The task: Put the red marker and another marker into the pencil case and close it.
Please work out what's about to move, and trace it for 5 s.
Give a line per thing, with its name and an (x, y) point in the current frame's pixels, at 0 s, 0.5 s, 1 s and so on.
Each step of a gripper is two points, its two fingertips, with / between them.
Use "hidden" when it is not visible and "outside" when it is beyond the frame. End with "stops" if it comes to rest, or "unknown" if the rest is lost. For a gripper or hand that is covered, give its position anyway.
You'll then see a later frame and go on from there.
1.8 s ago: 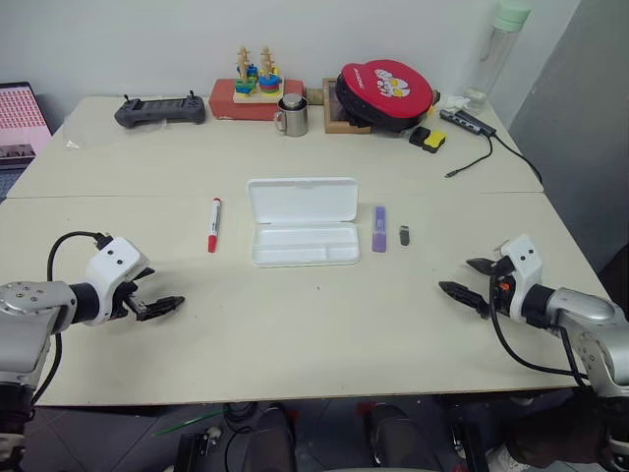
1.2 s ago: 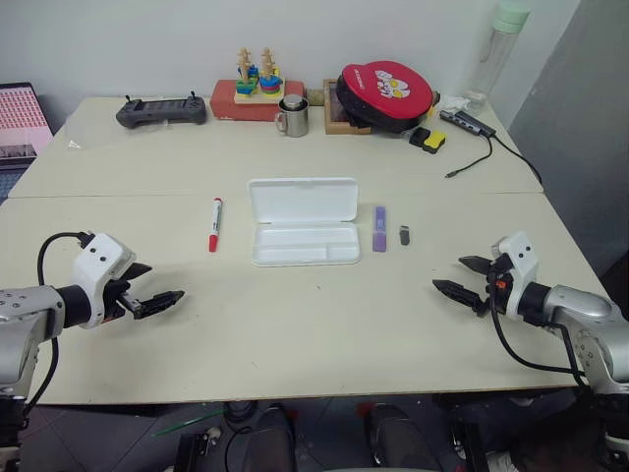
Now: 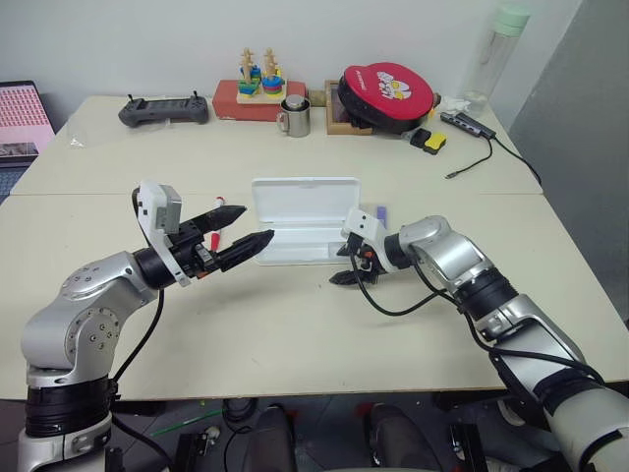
white plastic pencil case: (305, 222) (303, 231) (300, 241) (299, 250) stops
red and white marker: (216, 224) (216, 224) (216, 224) (216, 224) (216, 224) (216, 224) (214, 222) (219, 158) (299, 207) (301, 255) (297, 268)
left gripper: (274, 232)/(247, 208) (258, 235)/(228, 215) (239, 242)/(207, 225) (217, 242)/(182, 230) (228, 233)/(192, 229) (230, 234)/(200, 232) (216, 236)/(205, 234) (220, 179)/(212, 177) (283, 221)/(278, 210) (282, 257)/(282, 246) (279, 268)/(283, 242)
right gripper: (329, 280)/(336, 254) (326, 283)/(330, 264) (322, 293)/(324, 277) (314, 297)/(316, 278) (317, 248)/(331, 212) (311, 220)/(331, 181) (310, 216)/(331, 176) (325, 207)/(346, 164) (354, 208)/(375, 164) (362, 246)/(383, 201) (362, 259)/(384, 215)

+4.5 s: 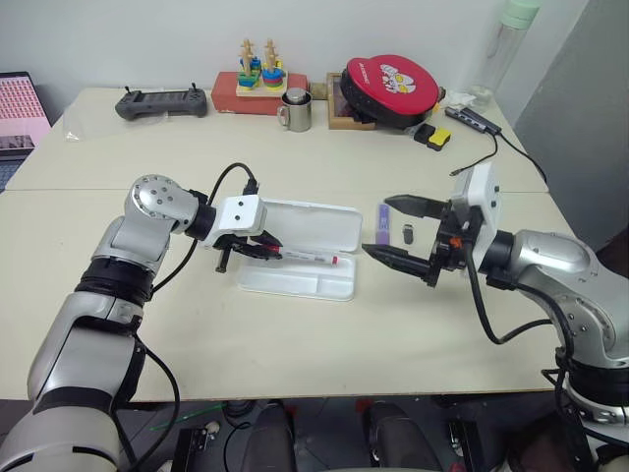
red and white marker: (301, 255) (297, 268) (296, 266) (296, 266) (296, 266) (296, 266) (294, 266) (293, 266) (293, 266) (298, 266) (298, 265)
purple highlighter: (380, 227) (380, 227) (380, 227) (383, 203) (385, 179) (390, 128) (336, 194) (281, 261) (277, 278) (285, 277) (285, 276)
small black USB drive: (407, 234) (407, 234) hidden hidden hidden (394, 230) (394, 230) (394, 230) (394, 230) hidden (397, 230)
left gripper: (282, 257)/(282, 246) (279, 268)/(283, 242) (331, 228)/(316, 186) (330, 222)/(312, 182) (329, 216)/(309, 177) (308, 228)/(289, 189) (270, 261)/(250, 224) (233, 293)/(210, 259) (227, 294)/(203, 261) (261, 278)/(239, 243) (331, 245)/(309, 211)
right gripper: (362, 246)/(383, 201) (362, 259)/(384, 215) (367, 249)/(383, 234) (374, 227)/(389, 214) (382, 205)/(395, 195) (391, 157)/(404, 149) (344, 216)/(353, 204) (296, 274)/(303, 258) (292, 284)/(298, 261) (300, 238)/(317, 199) (361, 232)/(389, 211)

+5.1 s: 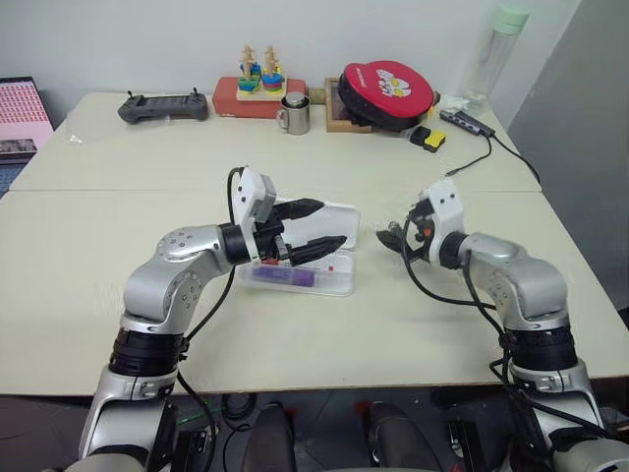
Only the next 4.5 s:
white plastic pencil case: (300, 247) (300, 247) (300, 247) (300, 247) (299, 247) (297, 245) (296, 244) (297, 244) (296, 265) (296, 266)
small black USB drive: (397, 230) (398, 227) (399, 223) (358, 255) (333, 276) (331, 278) (329, 280) (329, 280) (329, 280) hidden
left gripper: (347, 238)/(324, 204) (347, 238)/(325, 205) (348, 239)/(326, 206) (315, 263)/(300, 226) (297, 275)/(284, 236) (293, 259)/(275, 224) (286, 234)/(261, 205) (252, 203)/(220, 182) (261, 224)/(233, 196) (279, 252)/(254, 221)
right gripper: (376, 233)/(406, 217) (386, 230)/(405, 216) (395, 227)/(404, 215) (353, 259)/(361, 249) (327, 273)/(334, 263) (316, 246)/(325, 229) (303, 185)/(313, 170) (327, 185)/(333, 175) (317, 233)/(324, 227) (320, 267)/(326, 263)

